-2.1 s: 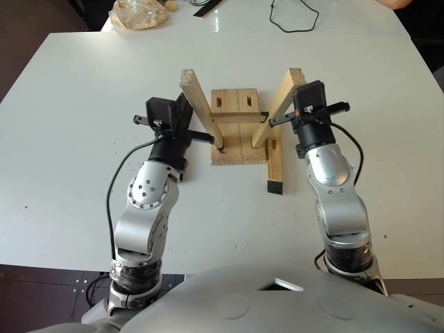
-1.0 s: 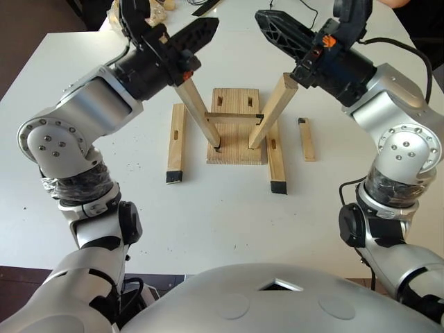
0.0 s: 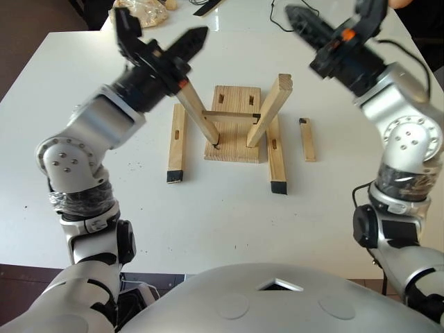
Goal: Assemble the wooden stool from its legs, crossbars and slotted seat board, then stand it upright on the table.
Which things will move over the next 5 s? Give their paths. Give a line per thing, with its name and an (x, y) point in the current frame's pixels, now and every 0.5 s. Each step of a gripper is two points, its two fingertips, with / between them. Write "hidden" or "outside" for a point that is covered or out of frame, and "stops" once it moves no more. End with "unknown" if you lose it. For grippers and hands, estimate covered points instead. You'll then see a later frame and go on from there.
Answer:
wooden stool seat with two attached legs: (232, 118) (227, 120) (209, 128) (211, 129) (214, 129) (214, 128) (213, 125) (220, 114) (229, 108) (233, 106) (234, 106)
wooden leg with black tip: (178, 143) (177, 142) (174, 139) (171, 140) (167, 141) stops
wooden leg with black tip: (276, 153) (276, 153) (277, 154) (282, 158) (287, 163) (289, 165) (289, 166) (289, 166) (289, 171) stops
short wooden crossbar: (307, 140) (307, 140) (311, 142) (328, 151) (344, 160) (351, 163) stops
left gripper: (205, 27)/(207, 29) (168, 72)/(171, 74) (202, 160)/(204, 162) (209, 165)/(211, 167) (215, 170)/(217, 172) (220, 170)/(221, 172) (223, 166)/(225, 169) (217, 158)/(219, 160) (209, 150)/(210, 152) (205, 144)/(207, 146) (204, 137)/(205, 139)
right gripper: (286, 8)/(289, 6) (274, 75)/(276, 72) (237, 139)/(238, 135) (245, 128)/(246, 125) (253, 117)/(255, 114) (260, 113)/(261, 110) (264, 114)/(266, 111) (268, 130)/(269, 128) (264, 145)/(266, 142) (272, 149)/(273, 147) (288, 150)/(290, 147)

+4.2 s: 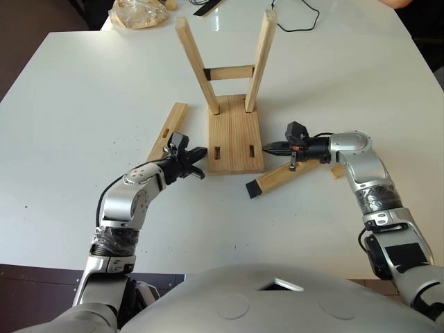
wooden leg with black tip: (289, 173) (287, 170) (286, 167) (285, 165) stops
short wooden crossbar: (352, 164) (352, 164) (352, 164) (353, 163) (353, 162) (357, 160) (364, 158) (364, 158) (357, 154) (342, 154) (339, 154)
left gripper: (206, 148)/(207, 150) (205, 141)/(206, 143) (203, 134)/(205, 136) (202, 130)/(204, 132) (202, 135)/(204, 137) (203, 139)/(205, 141) (203, 142)/(206, 143) (201, 140)/(203, 142) (203, 135)/(205, 137) (201, 136)/(204, 138) (196, 142)/(198, 144)
right gripper: (262, 149)/(264, 146) (279, 149)/(280, 147) (295, 150)/(296, 147) (307, 151)/(310, 147) (305, 158)/(313, 149) (317, 162)/(327, 149) (352, 160)/(359, 146) (393, 141)/(407, 130) (368, 140)/(382, 129) (353, 145)/(367, 137) (335, 164)/(351, 157)

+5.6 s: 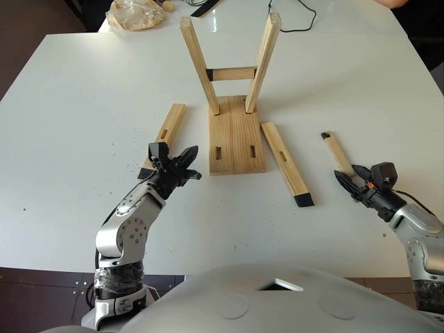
wooden leg with black tip: (164, 140) (164, 140) (164, 140) (164, 140) (164, 140) (164, 140) (164, 140) (167, 141) (173, 142) (180, 143) (180, 145)
short wooden crossbar: (339, 154) (341, 112) (317, 31) (272, 11) (261, 30) (249, 48) (190, 77) (139, 101) (150, 107) (160, 114) (165, 121)
left gripper: (196, 146)/(198, 147) (180, 114)/(182, 116) (169, 42)/(180, 43) (187, 0)/(208, 0) (201, 0)/(217, 1) (214, 0)/(226, 2) (171, 37)/(182, 43) (130, 78)/(140, 86) (145, 86)/(153, 95) (160, 93)/(167, 104) (166, 102)/(172, 112)
right gripper: (334, 171)/(352, 165) (338, 128)/(350, 127) (318, 52)/(327, 50) (284, 36)/(292, 26) (281, 58)/(287, 45) (277, 79)/(282, 65) (284, 79)/(294, 67) (300, 67)/(316, 58) (317, 57)/(335, 51) (334, 47)/(354, 44) (335, 52)/(355, 50)

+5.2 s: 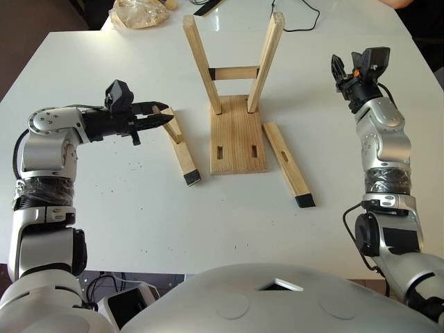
short wooden crossbar: (166, 125) (174, 121) (170, 120) (169, 124) (173, 124) (176, 125) (176, 125) (173, 125) (170, 125) stops
left gripper: (169, 106)/(174, 117) (180, 102)/(185, 113) (175, 101)/(179, 111) (156, 121)/(164, 133) (155, 109)/(167, 113) (154, 98)/(170, 92) (138, 81)/(156, 70) (113, 60)/(131, 48) (87, 40)/(107, 25) (85, 42)/(105, 27) (101, 60)/(119, 47)
right gripper: (333, 55)/(352, 53) (325, 60)/(343, 59) (321, 67)/(339, 67) (330, 70)/(348, 70) (327, 74)/(345, 75) (324, 79)/(342, 79) (322, 83)/(340, 83) (321, 86)/(338, 87) (319, 89)/(336, 91) (318, 92)/(335, 94) (317, 95)/(334, 96)

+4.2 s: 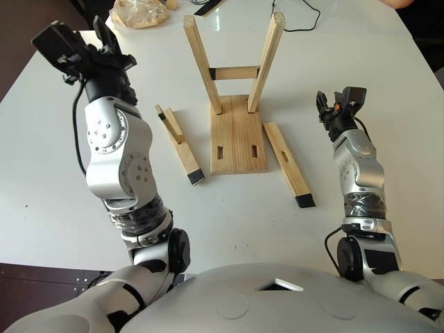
wooden leg with black tip: (181, 146) (181, 146) (181, 146) (181, 146) (183, 146) (183, 145) (182, 143) (171, 110) (147, 7) (225, 35) (262, 52)
short wooden crossbar: (169, 125) (169, 125) (169, 125) (169, 125) (175, 123) (174, 123) (172, 122) (164, 118) hidden (191, 0) (189, 14)
left gripper: (76, 32)/(97, 16) (92, 49)/(111, 35) (107, 67)/(124, 54) (122, 85)/(137, 74) (157, 161)/(177, 151) (167, 161)/(185, 155) (174, 159)/(191, 157) (159, 122)/(177, 120) (127, 8)/(148, 12) (205, 46)/(222, 70) (223, 80)/(238, 108)
right gripper: (318, 91)/(336, 92) (318, 93)/(335, 95) (317, 96)/(334, 97) (316, 98)/(333, 99) (323, 103)/(340, 104) (322, 106)/(339, 107) (321, 109)/(338, 110) (325, 87)/(343, 88) (326, 0)/(349, 0) (293, 0)/(310, 0) (276, 28)/(267, 3)

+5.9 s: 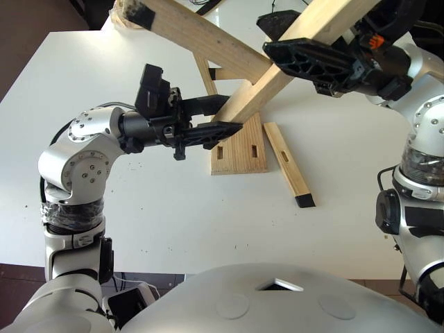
wooden stool seat with two attached legs: (234, 106) (234, 106) (237, 107) (239, 108) (242, 105) (239, 94) stops
wooden leg with black tip: (280, 70) (277, 61) (279, 84) (281, 107) (282, 121) (275, 110) stops
wooden leg with black tip: (287, 164) (287, 164) (287, 164) (287, 164) (287, 164) (287, 164) (287, 164) (287, 164) (295, 144) (324, 43) (301, 9)
short wooden crossbar: (198, 37) (215, 22) (223, 61) (232, 100) (239, 126) (235, 113) stops
left gripper: (230, 97)/(243, 126) (223, 99)/(236, 123) (185, 96)/(194, 111) (146, 94)/(153, 99) (117, 92)/(121, 89) (127, 92)/(131, 89) (129, 107)/(133, 104) (122, 117)/(126, 114) (123, 112)/(127, 109) (121, 53)/(130, 50) (125, 12)/(150, 10)
right gripper: (263, 46)/(257, 21) (264, 30)/(266, 12) (263, 67)/(264, 48) (262, 104)/(263, 85) (261, 129)/(262, 110) (256, 126)/(261, 107) (289, 147)/(302, 126) (276, 165)/(295, 155) (291, 159)/(308, 152) (323, 45)/(337, 43) (301, 30)/(318, 12)

